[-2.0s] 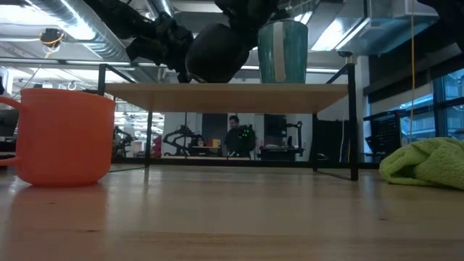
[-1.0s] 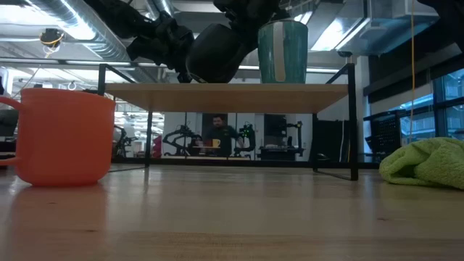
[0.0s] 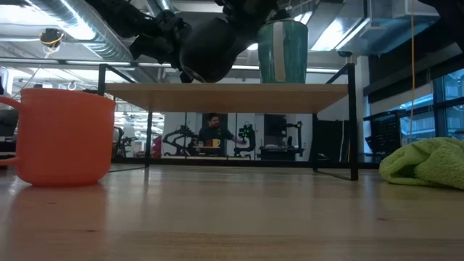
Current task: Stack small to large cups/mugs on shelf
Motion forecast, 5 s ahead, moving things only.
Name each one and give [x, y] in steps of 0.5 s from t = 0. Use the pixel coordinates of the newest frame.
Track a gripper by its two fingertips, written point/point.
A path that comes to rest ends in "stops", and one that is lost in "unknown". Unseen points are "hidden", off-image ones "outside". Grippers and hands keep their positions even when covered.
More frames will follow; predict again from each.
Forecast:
black mug: [210, 50] [218, 53] [224, 56] [226, 57] [226, 58] [226, 58] [226, 59] [227, 61] [225, 62] [223, 61] [219, 60]
robot's left gripper: [211, 64]/[211, 64] [211, 63]/[211, 63] [212, 61]/[212, 61] [214, 59]/[214, 59] [214, 59]/[214, 59] [213, 60]/[213, 60] [214, 58]/[214, 58] [215, 60]/[215, 60] [215, 59]/[215, 59] [218, 63]/[218, 63] [220, 68]/[220, 68]
robot's right gripper: [224, 53]/[226, 54] [232, 59]/[234, 60] [234, 60]/[235, 61] [235, 61]/[236, 62] [237, 62]/[238, 63] [238, 63]/[240, 64] [238, 62]/[240, 63] [238, 63]/[241, 64] [236, 62]/[239, 63] [232, 64]/[235, 66] [228, 61]/[231, 63]

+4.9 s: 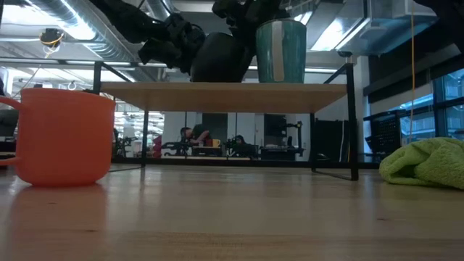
black mug: [220, 61] [215, 58] [216, 59] [213, 60] [210, 60] [208, 59] stops
robot's left gripper: [221, 68]/[221, 68] [220, 67]/[220, 67] [219, 67]/[219, 67] [219, 67]/[219, 67] [218, 70]/[218, 70] [217, 71]/[217, 71] [216, 70]/[216, 70] [218, 67]/[218, 67] [206, 69]/[206, 69] [188, 73]/[188, 73] [177, 57]/[177, 57]
robot's right gripper: [230, 63]/[233, 65] [226, 59]/[229, 61] [225, 58]/[229, 61] [222, 57]/[226, 60] [219, 54]/[223, 58] [217, 43]/[221, 47] [216, 43]/[220, 46] [216, 43]/[220, 46] [222, 43]/[225, 47] [233, 44]/[234, 45] [233, 43]/[234, 44]

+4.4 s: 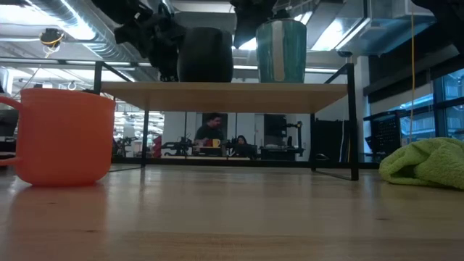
robot's left gripper: [189, 74]/[189, 74] [179, 61]/[179, 61] [176, 51]/[176, 51] [180, 53]/[180, 53] [185, 65]/[185, 65] [188, 66]/[188, 66] [192, 66]/[192, 66] [181, 68]/[181, 68] [168, 54]/[168, 54] [162, 51]/[162, 51] [169, 57]/[169, 57]
robot's right gripper: [233, 44]/[234, 45] [233, 44]/[234, 44] [229, 50]/[229, 51] [225, 46]/[225, 47] [225, 44]/[225, 45] [227, 43]/[227, 43] [225, 43]/[226, 43] [226, 48]/[229, 50] [247, 28]/[249, 30] [246, 24]/[249, 26] outside

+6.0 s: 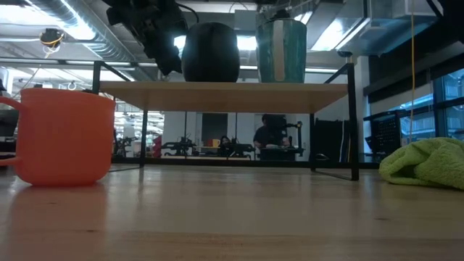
robot's left gripper: [184, 71]/[184, 71] [184, 71]/[184, 71] [184, 70]/[184, 70] [186, 69]/[186, 69] [187, 70]/[187, 70] [187, 69]/[187, 69] [187, 69]/[187, 69] [187, 69]/[187, 69] [187, 69]/[187, 69] [177, 64]/[177, 64] [126, 38]/[126, 38]
robot's right gripper: outside [206, 9]/[207, 10] [209, 1]/[210, 2] [213, 4]/[214, 5] [212, 10]/[213, 11] [210, 15]/[211, 16] [211, 19]/[212, 19] [213, 21]/[214, 22] [212, 21]/[213, 21] outside outside

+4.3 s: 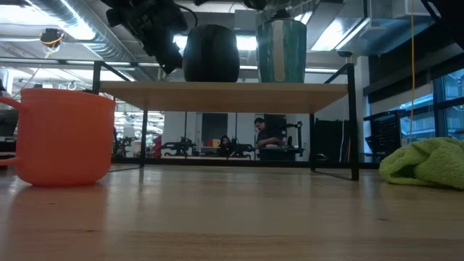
orange mug: [62, 136] [62, 136] [62, 136] [62, 136] [62, 136] [62, 136] [62, 136] [63, 128] [71, 84] [78, 41] [131, 25]
robot's left gripper: [184, 66]/[184, 66] [154, 38]/[154, 37] [83, 39]/[83, 39] [50, 44]/[50, 44] [22, 90]/[22, 90] [52, 87]/[52, 87] [61, 102]/[68, 98] [57, 113]/[65, 109] [57, 123]/[60, 122] [77, 60]/[78, 59] [123, 10]/[123, 9]
robot's right gripper: [196, 3]/[197, 4] outside outside outside outside outside outside outside outside outside outside

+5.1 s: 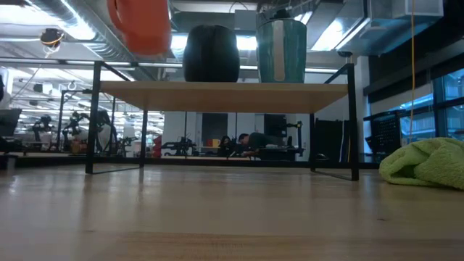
orange mug: [142, 22] [153, 40] [153, 50] [155, 57] [156, 61] [158, 62] stops
robot's left gripper: [127, 18]/[127, 18] [138, 37]/[138, 37] [134, 48]/[135, 48] [137, 58]/[137, 58] [137, 57]/[137, 57] [134, 57]/[141, 57] outside outside outside [147, 3]/[147, 3] [152, 38]/[152, 38]

